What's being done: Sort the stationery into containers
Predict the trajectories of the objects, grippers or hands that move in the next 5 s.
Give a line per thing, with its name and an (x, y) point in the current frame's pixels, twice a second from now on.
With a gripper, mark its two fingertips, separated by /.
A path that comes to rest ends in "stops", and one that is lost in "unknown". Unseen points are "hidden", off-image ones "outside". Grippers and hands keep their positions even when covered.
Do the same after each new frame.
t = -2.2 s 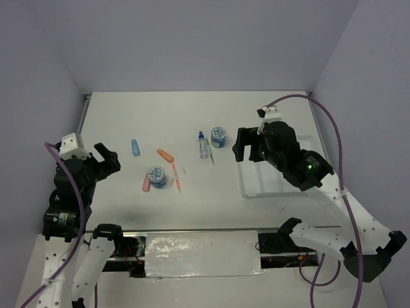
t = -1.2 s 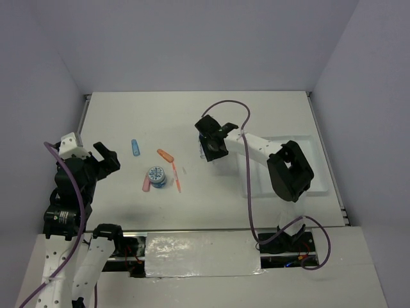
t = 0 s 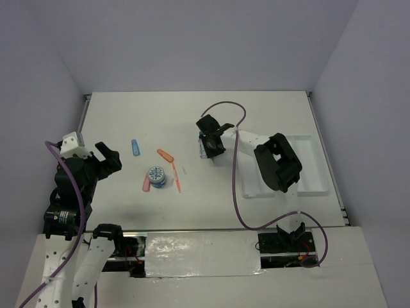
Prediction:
green pen: (210, 151) (221, 151) (233, 150) (246, 158) (247, 166) (247, 166) (237, 171) (217, 178) (207, 178) stops
clear pen cap: (184, 170) (184, 170) (184, 170) (184, 170) (184, 170) (184, 170) hidden (201, 151) (200, 149) stops
robot's left gripper: (94, 160)/(117, 152) (97, 160)/(119, 152) (146, 136)/(169, 132) (176, 159)/(192, 155) (181, 167)/(192, 164) (181, 170)/(188, 168) (185, 170)/(187, 169) (194, 144)/(195, 144) (200, 148)/(200, 148) stops
robot's right gripper: (210, 157)/(215, 155) (215, 158)/(215, 158) (229, 153)/(230, 153) (249, 167)/(250, 166) (249, 173)/(249, 173) (248, 174)/(249, 173) (241, 177)/(241, 177) (217, 189)/(217, 189) (207, 186)/(208, 186) stops

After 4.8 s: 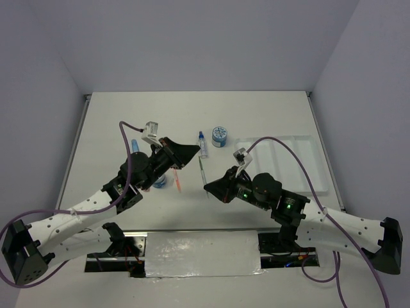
green pen: (204, 177) (204, 175) (203, 172) (204, 169) (204, 167) (203, 167) (204, 174) (203, 173) (202, 173) (204, 169) (205, 162)
clear pen cap: (199, 147) (199, 148) (199, 149) (201, 149) (200, 149) (199, 149) (202, 155) (201, 155) hidden hidden hidden
robot's left gripper: (197, 146)/(198, 146) (197, 148)/(198, 148) (198, 148)/(198, 148) (200, 148)/(200, 148) (202, 152)/(205, 153) (205, 156)/(206, 157) (208, 164)/(209, 166) (201, 153)/(211, 168) (196, 141)/(205, 151) (204, 150)/(204, 150) (204, 142)/(204, 142)
robot's right gripper: (205, 185)/(205, 185) (205, 184)/(205, 184) (204, 181)/(205, 181) (205, 176)/(205, 176) (205, 173)/(205, 173) (203, 175)/(204, 174) (197, 176)/(198, 175) (197, 176)/(197, 175) (196, 176)/(197, 176) (197, 175)/(198, 174) (199, 163)/(200, 163)

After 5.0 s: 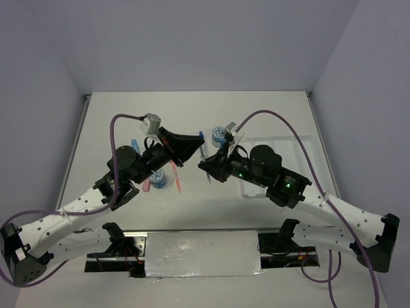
green pen: (205, 161) (208, 164) (209, 162) (214, 153) (234, 149) (245, 162) (243, 167) hidden hidden hidden hidden
orange pen: (176, 178) (176, 178) (176, 178) (176, 178) (176, 178) (176, 178) (176, 178) (176, 178) (176, 178) (176, 178) (187, 176)
robot's left gripper: (203, 141)/(204, 141) (204, 146)/(204, 146) (208, 145)/(208, 145) (201, 136)/(209, 137) (111, 113)/(134, 105) (124, 163)/(149, 164) (121, 167)/(147, 167) (112, 170)/(137, 168) (117, 168)/(141, 168) (120, 168)/(144, 169) (121, 168)/(145, 169)
robot's right gripper: (199, 162)/(200, 161) (203, 166)/(203, 166) (204, 164)/(205, 164) (203, 154)/(204, 153) (235, 146)/(236, 146) (245, 159)/(248, 159) (231, 157)/(244, 156) (177, 172)/(185, 169) (171, 172)/(178, 169) (174, 174)/(178, 172) (181, 173)/(182, 173)

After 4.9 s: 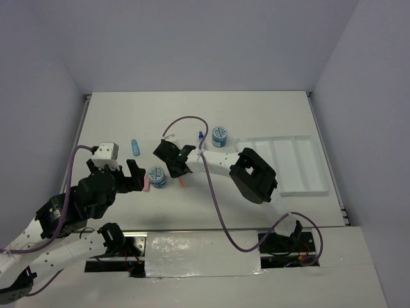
orange pen: (179, 175) (208, 180) (224, 171) (227, 179) (222, 185) (220, 183) (219, 183) (207, 181) (199, 177) stops
clear pen cap: (172, 182) hidden (172, 182) hidden hidden hidden hidden hidden (192, 147) stops
robot's left gripper: (120, 168)/(144, 169) (149, 169)/(172, 173) (171, 173)/(187, 178) (172, 177)/(185, 182) (169, 178)/(181, 182) (171, 181)/(179, 183) (177, 182)/(177, 182) (190, 148)/(190, 148) stops
robot's right gripper: (178, 173)/(179, 173) (206, 176)/(207, 176) (224, 168)/(225, 168) (226, 176)/(227, 175) (220, 182)/(221, 182) (218, 180)/(219, 180) (217, 180)/(218, 179) (204, 183)/(205, 183) (197, 173)/(197, 173) stops

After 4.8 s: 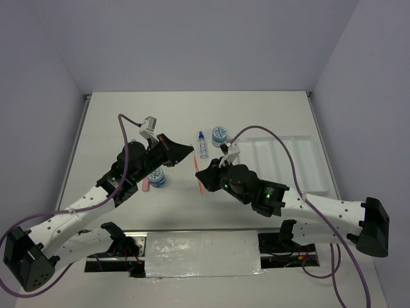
orange pen: (198, 175) (199, 175) (198, 171) (199, 165) (199, 161) (196, 163) (197, 164) (198, 166) (201, 161) (202, 160) (200, 163)
robot's left gripper: (192, 147)/(192, 147) (192, 148)/(192, 148) (192, 149)/(192, 149) (194, 151)/(194, 151) (198, 158)/(199, 159) (197, 156)/(199, 158) (196, 156)/(199, 158) (195, 153)/(200, 157) (187, 142)/(194, 147) (188, 154)/(195, 159) (192, 153)/(198, 158)
robot's right gripper: (197, 173)/(198, 173) (197, 173)/(198, 173) (196, 170)/(197, 170) (197, 166)/(198, 166) (197, 162)/(198, 161) (196, 161)/(197, 161) (196, 164)/(197, 163) (196, 163)/(196, 162) (200, 160)/(200, 160) stops

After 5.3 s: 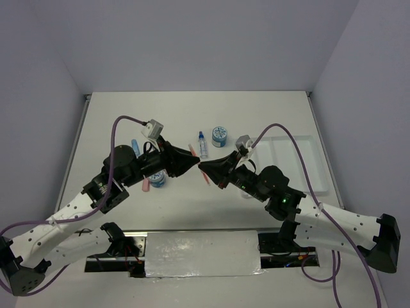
orange pen: (199, 165) (198, 165) (198, 165) (198, 170) (196, 171) (195, 169) (195, 170) (195, 169) (196, 165) (206, 158) (229, 146)
clear pen cap: (190, 148) (190, 148) (190, 148) (191, 152) (191, 153) (190, 151) hidden hidden hidden hidden (231, 128)
robot's left gripper: (194, 154)/(199, 158) (198, 157)/(201, 159) (199, 158)/(200, 159) (200, 163)/(201, 165) (199, 162)/(201, 168) (186, 145)/(198, 161) (188, 144)/(195, 152) (195, 149)/(196, 150) (194, 142)/(195, 142) (193, 144)/(194, 144) (118, 125)/(142, 116)
robot's right gripper: (199, 164)/(199, 163) (199, 165)/(199, 164) (193, 176)/(199, 166) (192, 180)/(195, 173) (190, 179)/(190, 177) (189, 178)/(189, 177) (188, 179)/(189, 178) (188, 178)/(189, 177) (187, 168)/(188, 166) (191, 170)/(192, 169) (215, 153)/(217, 153)

